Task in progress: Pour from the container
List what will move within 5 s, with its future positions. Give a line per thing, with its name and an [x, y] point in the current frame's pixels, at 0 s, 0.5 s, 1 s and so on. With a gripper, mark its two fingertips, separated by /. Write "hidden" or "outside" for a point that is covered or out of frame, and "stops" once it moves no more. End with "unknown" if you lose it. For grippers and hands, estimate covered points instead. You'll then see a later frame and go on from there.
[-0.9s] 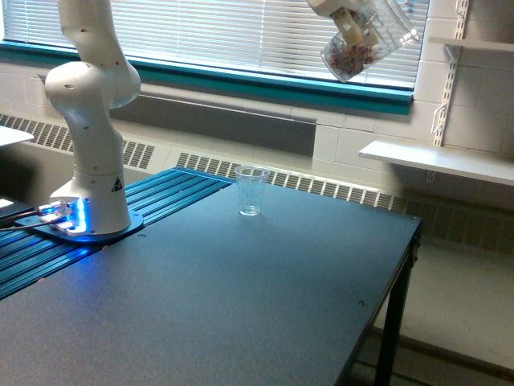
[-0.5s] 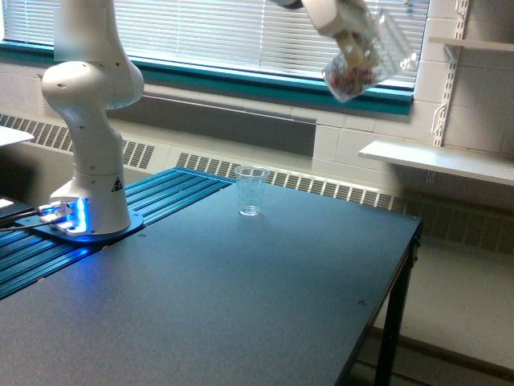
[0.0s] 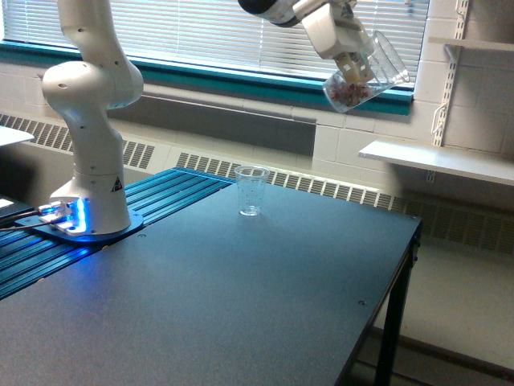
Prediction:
clear plastic cup: [367, 74] [346, 76] [324, 78] [297, 86] [267, 97] [247, 110] [245, 118] [240, 125] [235, 128] [231, 131] [227, 133]
small reddish beads: [349, 93] [329, 93] [310, 92] [284, 98] [255, 108] [236, 117] [234, 125] [229, 132] [223, 134] [219, 136] [217, 137]
gripper: [362, 85]/[364, 84] [354, 89]/[355, 88] [325, 83]/[326, 81] [294, 95]/[295, 93] [264, 104]/[264, 102] [243, 114]/[243, 112] [243, 121]/[243, 120] [238, 130]/[238, 128] [232, 133]/[232, 131] [229, 132]/[229, 130] [224, 135]/[225, 133]

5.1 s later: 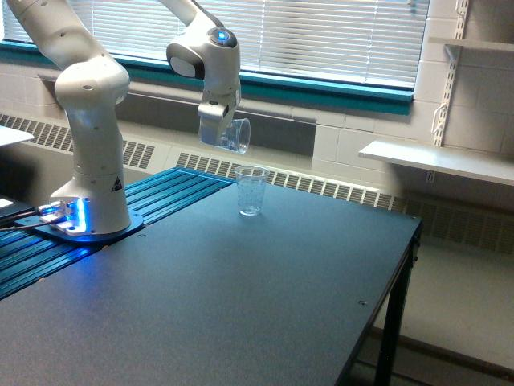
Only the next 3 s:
clear plastic cup: [226, 133] [226, 136] [225, 139] [226, 141] [229, 141] [231, 143] [232, 144]
small reddish beads: [216, 138] [218, 141] [220, 145] [222, 148] [227, 149] [233, 152] [237, 155]

